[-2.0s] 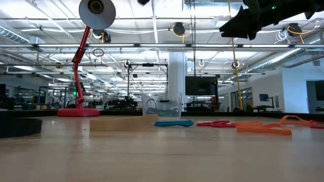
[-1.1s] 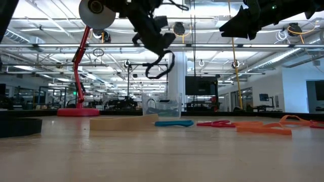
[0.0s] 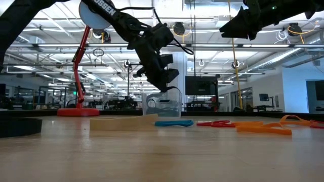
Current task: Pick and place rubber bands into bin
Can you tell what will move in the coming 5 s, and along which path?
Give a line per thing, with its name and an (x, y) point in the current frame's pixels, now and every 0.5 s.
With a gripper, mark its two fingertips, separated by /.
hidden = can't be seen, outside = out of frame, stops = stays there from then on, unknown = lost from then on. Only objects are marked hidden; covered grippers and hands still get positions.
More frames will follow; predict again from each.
tan rubber band: (124, 123) (124, 123) (124, 123) (124, 123) (124, 123) (124, 123) (124, 123) (124, 123) (127, 115) (137, 82) (154, 20)
robot's left gripper: (165, 91)/(166, 91) (160, 89)/(165, 91) (164, 56)/(170, 54) (155, 12)/(153, 3) (139, 46)/(135, 39) (134, 95)/(138, 93) (132, 117)/(139, 117) (132, 120)/(137, 121) (135, 121)/(135, 121) (146, 61)/(146, 60) outside

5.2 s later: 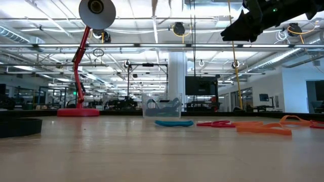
tan rubber band: (160, 3) (158, 30) (159, 70) (160, 96) (160, 101) (160, 105) stops
robot's left gripper: outside (157, 16)/(158, 16) (162, 58)/(163, 58) (164, 90)/(164, 90) (164, 91)/(165, 92) (163, 91)/(167, 93) (164, 46)/(171, 43) (142, 3)/outside (145, 21)/(144, 8) (170, 80)/(169, 76) (165, 113)/(163, 113)
robot's right gripper: (221, 35)/(223, 39) (221, 36)/(223, 39) (222, 37)/(224, 40) (222, 38)/(224, 42) (223, 49)/(226, 52) (221, 43)/(224, 47) (221, 43)/(224, 46) stops

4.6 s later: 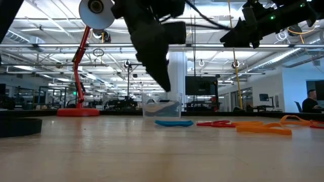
blue rubber band: (174, 123) (174, 123) (174, 123) (174, 123) (168, 99) (167, 35) (172, 22) (172, 66) (168, 95) (165, 101) (165, 106)
robot's left gripper: (169, 90)/(168, 87) (164, 115)/(162, 116) (163, 125)/(163, 126) (163, 129)/(163, 129) (161, 106)/(161, 106) (163, 19)/(163, 19) (170, 14)/(170, 14) (166, 62)/(166, 62) (163, 95)/(164, 95) (163, 93)/(165, 94) (165, 78)/(170, 80)

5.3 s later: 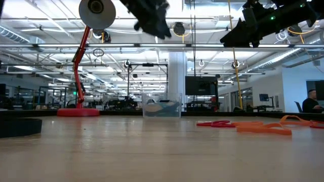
wide black rubber band: (18, 127) (18, 127) (18, 127) (18, 127) (18, 127) (19, 127) (22, 127) (66, 80) (127, 15) hidden hidden
robot's left gripper: (165, 39)/(171, 38) (124, 6)/outside (77, 29)/(65, 19) (64, 66)/(44, 61) (40, 116)/(13, 118) (30, 128)/(10, 131) (32, 129)/(31, 129) (55, 81)/(54, 81) outside outside (164, 33)/(164, 33)

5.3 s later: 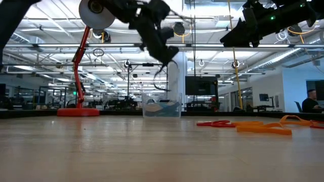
wide black rubber band: (166, 76) (169, 93) (164, 98) (163, 100) (162, 103) stops
robot's left gripper: (168, 63)/(168, 63) (168, 87)/(168, 87) (160, 94)/(160, 94) (161, 94)/(163, 95) (161, 95)/(162, 96) (164, 90)/(166, 91) (167, 24)/(169, 23) outside (106, 10)/(105, 7) (83, 23)/(81, 20) (75, 32)/(73, 29)
robot's right gripper: (220, 41)/(223, 45) (221, 41)/(223, 45) (221, 41)/(223, 45) (220, 41)/(223, 45) (220, 41)/(223, 45) (221, 41)/(223, 45) (221, 41)/(224, 45) (220, 40)/(223, 45) (220, 40)/(223, 45) (220, 38)/(223, 45) (216, 33)/(220, 41)

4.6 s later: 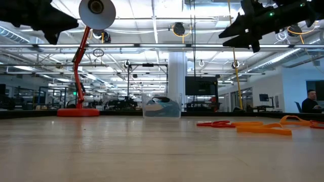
red rubber band: (216, 124) (216, 124) (216, 124) (216, 124) (216, 124) (216, 124) (216, 124) (215, 124) (212, 103) (207, 67) (203, 37)
robot's left gripper: (80, 25)/(78, 22) (75, 33)/(74, 30) (77, 40)/(75, 37) (78, 41)/(77, 39) (77, 43)/(76, 41) (77, 44)/(76, 42) (76, 47)/(76, 45) stops
robot's right gripper: (219, 37)/(223, 44) (215, 35)/(218, 42) (195, 16)/(197, 23) (197, 34)/(195, 38) (205, 90)/(200, 89) (204, 116)/(199, 113) (207, 130)/(202, 128) (206, 130)/(205, 130) (187, 101)/(187, 101) (189, 29)/(189, 29) (196, 14)/(196, 14)

